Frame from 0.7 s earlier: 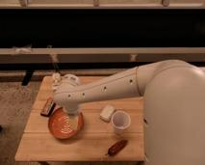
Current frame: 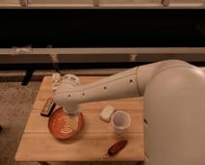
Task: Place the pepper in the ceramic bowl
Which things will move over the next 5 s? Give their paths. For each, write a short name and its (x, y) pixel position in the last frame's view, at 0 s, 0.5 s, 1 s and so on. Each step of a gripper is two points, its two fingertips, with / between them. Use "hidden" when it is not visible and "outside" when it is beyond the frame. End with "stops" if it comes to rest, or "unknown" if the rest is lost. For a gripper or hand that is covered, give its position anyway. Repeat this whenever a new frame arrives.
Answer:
robot's right gripper: (73, 130)/(75, 107) (73, 130)/(75, 107) (73, 130)/(75, 107) (73, 130)/(75, 107) (74, 130)/(75, 107) (80, 141)/(80, 116) (92, 153)/(87, 128) (105, 158)/(99, 132) (112, 163)/(106, 136) (116, 163)/(109, 137) (116, 160)/(111, 141)

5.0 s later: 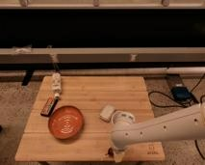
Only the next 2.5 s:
dark red pepper: (117, 148) (113, 147) (104, 139) (93, 128) (80, 114) (69, 110)
robot's right gripper: (116, 160)/(111, 141) (111, 149)/(110, 144) (99, 142)/(98, 140) (89, 129)/(88, 127) (77, 120)/(74, 114) (69, 121)/(60, 104)

